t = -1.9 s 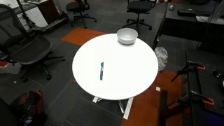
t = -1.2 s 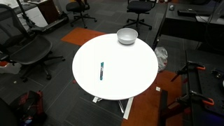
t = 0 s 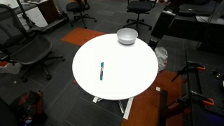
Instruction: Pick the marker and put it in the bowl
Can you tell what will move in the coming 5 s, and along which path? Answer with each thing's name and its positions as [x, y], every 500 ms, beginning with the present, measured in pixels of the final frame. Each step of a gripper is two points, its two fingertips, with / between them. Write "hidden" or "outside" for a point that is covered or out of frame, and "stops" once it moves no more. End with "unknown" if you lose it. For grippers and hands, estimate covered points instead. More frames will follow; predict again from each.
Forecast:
gripper: [158, 32]/[151, 45] [138, 35]/[122, 44] [121, 46]/[101, 50] [110, 51]/[91, 53] [107, 57]/[90, 59] [108, 62]/[92, 64] [108, 63]/[94, 65] [108, 65]/[94, 67] [108, 66]/[94, 68] [107, 68]/[94, 69] [104, 69]/[97, 70]

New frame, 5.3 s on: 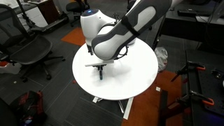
teal marker: [101, 71] [97, 68] [101, 52] [105, 36] [122, 21] [135, 16] [138, 18] [136, 22] [133, 26] [129, 30] [125, 37]
gripper: [102, 68]/[99, 69] [98, 66]/[96, 67] [94, 53]/[91, 53] [103, 34]/[100, 34] [120, 17]/[117, 18] [131, 12]/[129, 13] [137, 16]/[134, 17] [135, 22]/[133, 23] [133, 24]/[131, 25] [129, 26]/[127, 27] [128, 26]/[122, 29]

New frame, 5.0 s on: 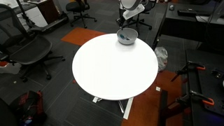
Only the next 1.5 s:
gripper: [128, 26]/[122, 29] [126, 20]/[116, 25] [124, 11]/[113, 16] [130, 3]/[118, 8]

